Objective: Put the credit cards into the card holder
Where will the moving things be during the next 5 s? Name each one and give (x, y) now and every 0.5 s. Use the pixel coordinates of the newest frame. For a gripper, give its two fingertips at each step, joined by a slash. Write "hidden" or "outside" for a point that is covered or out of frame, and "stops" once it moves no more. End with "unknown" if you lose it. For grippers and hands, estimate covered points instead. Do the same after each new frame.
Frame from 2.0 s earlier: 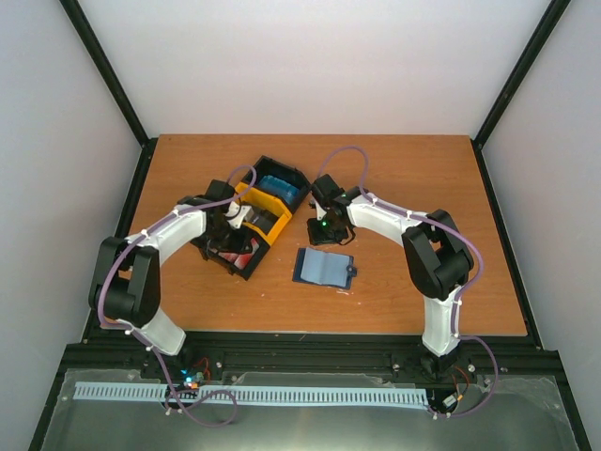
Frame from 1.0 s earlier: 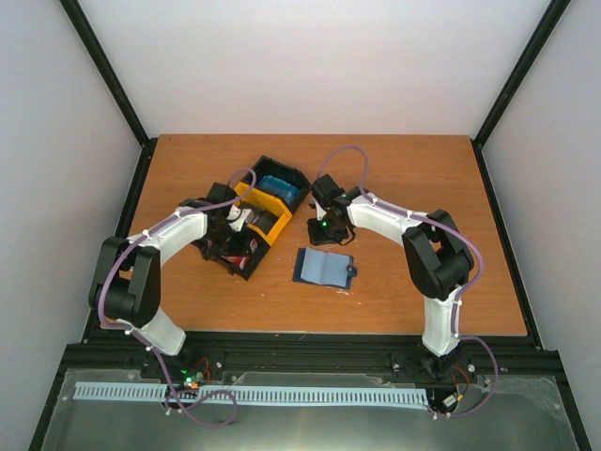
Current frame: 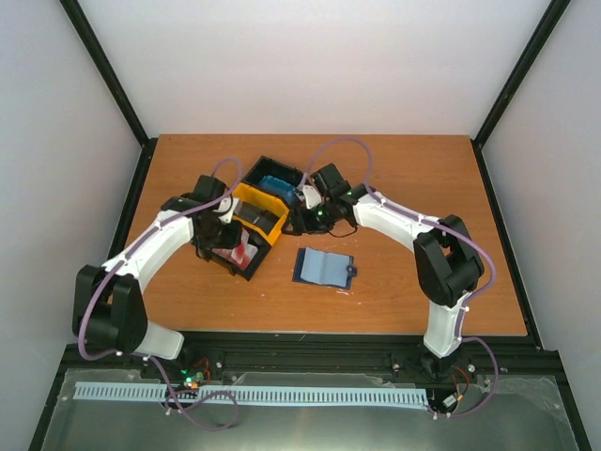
red and white credit card: (240, 246) (239, 217) (247, 208) (257, 193) (262, 185) stops
robot's left gripper: (237, 242)/(238, 243) (236, 213)/(237, 213) (245, 205)/(246, 205) (246, 209)/(251, 207) (247, 207)/(250, 205) (249, 207)/(251, 205) (250, 207)/(252, 206) (250, 211)/(252, 210) (250, 222)/(252, 222) (248, 213)/(249, 211) (248, 210)/(249, 208)
robot's right gripper: (282, 232)/(299, 231) (256, 209)/(269, 213) (252, 204)/(254, 206) (263, 190)/(263, 191) (267, 183)/(267, 183) stops

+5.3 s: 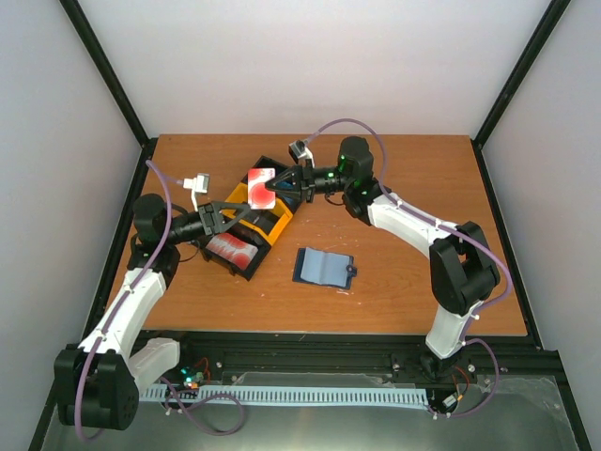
red and white credit card: (261, 189) (260, 189) (260, 188) (260, 188) (260, 191) (260, 195) (264, 198) (277, 200) (290, 202) (296, 205) (297, 207)
red and white credit card: hidden hidden hidden hidden hidden hidden hidden hidden (232, 230) (234, 237) (239, 248)
robot's left gripper: (248, 209)/(249, 207) (248, 209)/(249, 208) (248, 208)/(249, 208) (248, 211)/(249, 210) (249, 212)/(250, 210) (251, 209)/(251, 206) (252, 203)/(252, 202) (247, 196)/(247, 195) (228, 215)/(229, 214) (229, 245)/(230, 244) (236, 250)/(236, 249)
robot's right gripper: (266, 187)/(266, 187) (265, 188)/(265, 188) (265, 186)/(265, 186) (265, 186)/(265, 187) (265, 188)/(265, 188) (263, 196)/(263, 196) (268, 193)/(268, 194) (277, 190)/(277, 191) (298, 196)/(298, 196) (300, 203)/(300, 204) (301, 205)/(301, 206)

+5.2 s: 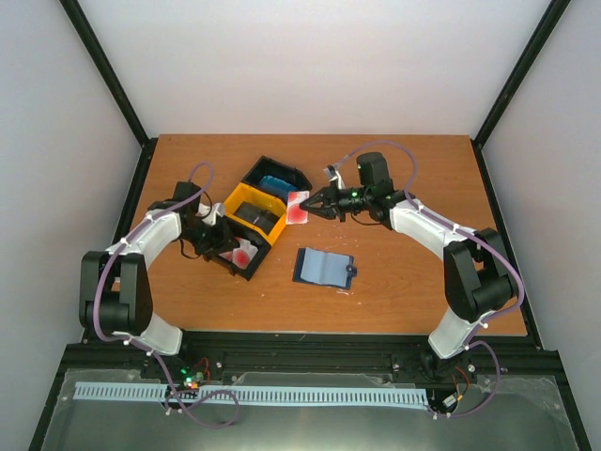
red and white credit card: (298, 208) (304, 213) (324, 245) (326, 257) (326, 264) (319, 266) (314, 267) (309, 267) (305, 267) stops
blue card holder: (324, 269) (324, 269) (324, 269) (324, 269) (324, 269) (324, 269) (319, 268) (315, 269) stops
robot's left gripper: (233, 248)/(239, 246) (237, 239)/(250, 234) (301, 249)/(309, 248) (307, 273)/(311, 273) (306, 275)/(309, 276) (306, 275)/(309, 276) (296, 268)/(303, 268) (296, 273)/(297, 273) (288, 267)/(294, 267) (287, 271)/(288, 271) (287, 271)/(288, 271)
robot's right gripper: (301, 206)/(301, 207) (307, 212)/(307, 212) (324, 243)/(325, 243) (328, 256)/(329, 256) (328, 262)/(329, 262) (321, 266)/(322, 266) (317, 267)/(317, 267) (312, 267)/(312, 267) (308, 267)/(309, 267) stops

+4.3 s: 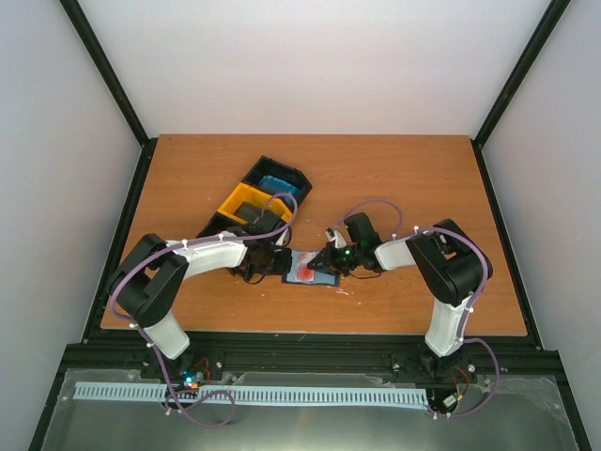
robot's left gripper: (286, 269)/(290, 269) (287, 271)/(288, 271) (287, 271)/(287, 271) (287, 271)/(288, 271) (287, 271)/(288, 271) (286, 273)/(286, 273) (288, 271)/(291, 271) (288, 271)/(291, 271) (285, 272)/(291, 272) (276, 230)/(298, 229) (260, 208)/(277, 207)
robot's right gripper: (308, 267)/(309, 267) (306, 267)/(306, 268) (301, 267)/(301, 267) (300, 267)/(301, 267) (299, 265)/(300, 267) (296, 261)/(309, 268) (321, 261)/(340, 266) (322, 268)/(336, 271) (323, 266)/(336, 269) (330, 246)/(345, 249) (338, 243)/(353, 246)

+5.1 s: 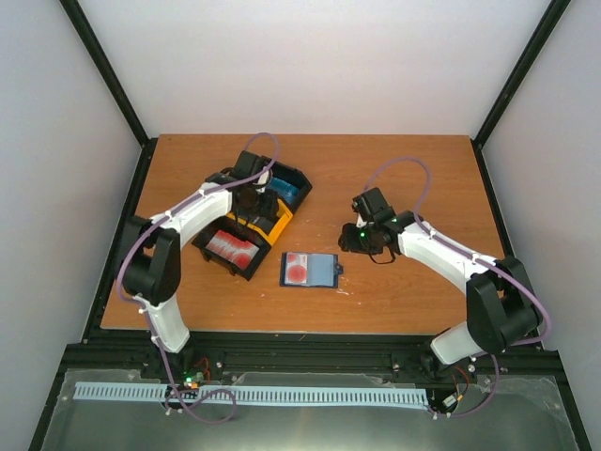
black credit card: (266, 222) (266, 222) (266, 222) (266, 222) (272, 223) (273, 224) (273, 224) (273, 219) (276, 202) (284, 190) (292, 181)
robot's left gripper: (260, 209)/(277, 209) (260, 206)/(273, 208) (260, 212)/(270, 214) (264, 214)/(272, 215) (272, 216)/(277, 216) (279, 216)/(282, 216) (280, 226)/(285, 225) (275, 216)/(276, 216) (271, 199)/(272, 199) (286, 182)/(286, 182) (280, 180)/(284, 177)
robot's right gripper: (340, 242)/(355, 244) (350, 236)/(365, 237) (353, 234)/(368, 236) (351, 234)/(365, 236) (336, 233)/(348, 235) (331, 233)/(343, 235) (330, 234)/(342, 236) (330, 235)/(342, 237) (317, 224)/(334, 228) (296, 184)/(305, 192) (296, 177)/(296, 177)

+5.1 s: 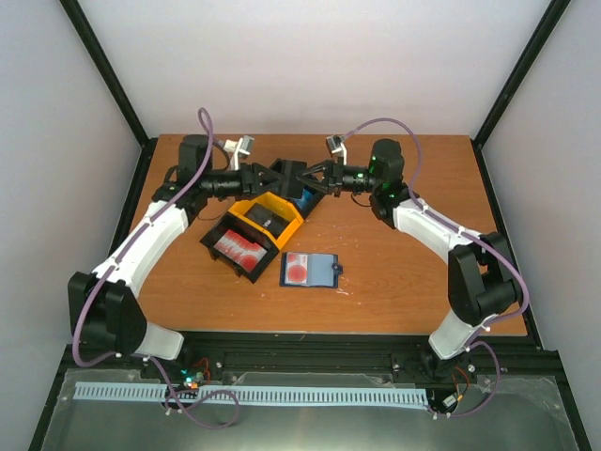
black credit card: (293, 179) (297, 175) (299, 174) (297, 175) (295, 177) (293, 178) (285, 183) (286, 182) (300, 182) (323, 201) (325, 249)
black credit card: hidden hidden hidden hidden hidden hidden hidden hidden (275, 185) (271, 202) (298, 246)
robot's left gripper: (278, 182)/(283, 178) (278, 184)/(280, 182) (273, 182)/(275, 179) (280, 186)/(281, 185) (278, 188)/(278, 187) (278, 191)/(278, 189) (284, 196)/(285, 195) (281, 196)/(281, 195) (274, 192)/(274, 192) (277, 219)/(278, 219) (304, 263)/(304, 263)
robot's right gripper: (297, 176)/(297, 176) (304, 169)/(304, 170) (304, 171)/(304, 171) (300, 174)/(300, 174) (300, 174)/(300, 175) (298, 176)/(298, 176) (289, 180)/(289, 180) (289, 180)/(289, 181) (301, 177)/(301, 177) (330, 198)/(330, 199) (327, 254)/(327, 254)

